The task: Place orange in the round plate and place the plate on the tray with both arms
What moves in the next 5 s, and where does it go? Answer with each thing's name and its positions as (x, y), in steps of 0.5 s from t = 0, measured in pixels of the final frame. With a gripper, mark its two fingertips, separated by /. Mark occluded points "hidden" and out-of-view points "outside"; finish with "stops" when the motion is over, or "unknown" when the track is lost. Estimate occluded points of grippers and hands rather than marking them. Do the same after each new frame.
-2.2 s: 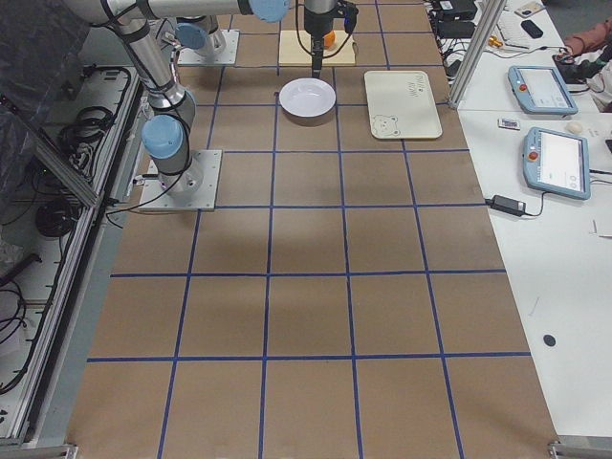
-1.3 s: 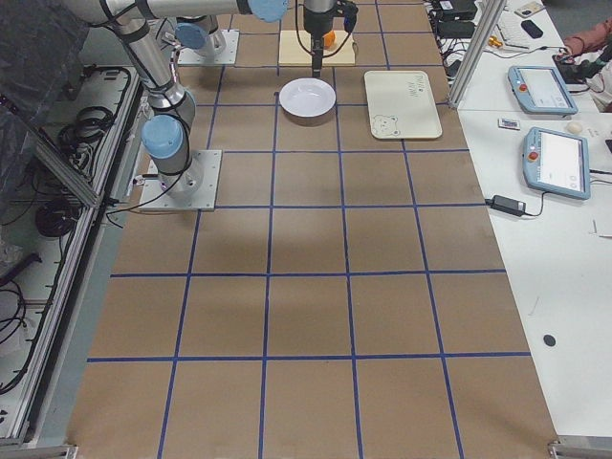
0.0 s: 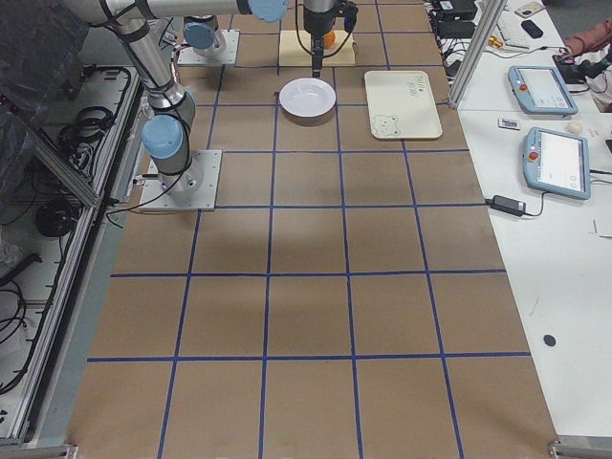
orange: (327, 39) (327, 39) (327, 39) (327, 42) (326, 45) (318, 59) (303, 81) (299, 92) stops
robot's left gripper: (334, 15)/(330, 27) (331, 27)/(322, 38) (329, 37)/(319, 46) (331, 37)/(323, 45) (331, 39)/(326, 48) (318, 63)/(317, 72) (301, 83)/(299, 92) (301, 91)/(299, 101) (306, 84)/(304, 96) (306, 52)/(305, 63) (314, 6)/(316, 16)
robot's right gripper: (316, 57)/(316, 77) (316, 57)/(316, 77) (317, 57)/(317, 76) (317, 57)/(317, 76) (316, 57)/(317, 76) (316, 57)/(316, 76) (316, 57)/(316, 77) (316, 57)/(317, 77) (317, 59)/(317, 79) (320, 70)/(319, 91) (330, 86)/(329, 109)

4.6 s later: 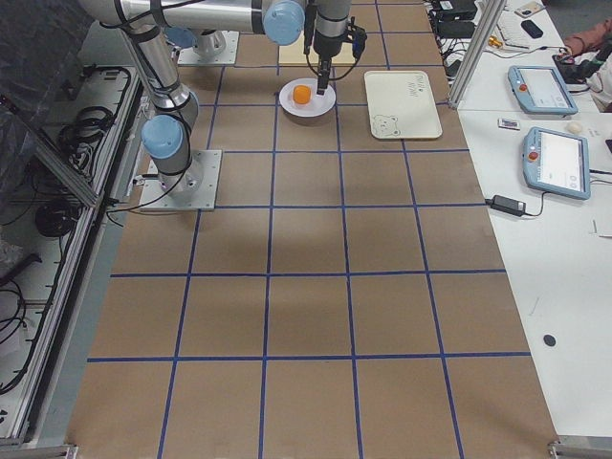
robot's left gripper: (306, 43)/(306, 54) outside/(318, 11) outside outside stops
robot's right gripper: (322, 73)/(321, 94) (332, 89)/(332, 113) (333, 100)/(332, 124) (328, 105)/(327, 129) (322, 100)/(323, 124) (318, 100)/(319, 122) (317, 102)/(318, 121) (315, 104)/(316, 119) (314, 106)/(314, 117) (312, 109)/(312, 111) (321, 105)/(321, 107)

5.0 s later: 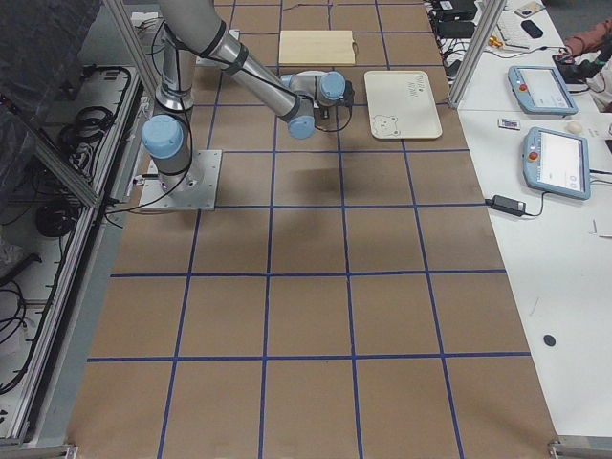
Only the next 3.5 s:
white round plate: (309, 89) (335, 86) (361, 83) (380, 85) (391, 93) stops
robot's right gripper: (321, 105)/(321, 107) (346, 94)/(346, 96) (369, 95)/(369, 97) (388, 103)/(388, 105) (395, 110)/(395, 112) (398, 104)/(398, 119) (397, 91)/(397, 113) (365, 76)/(365, 96)

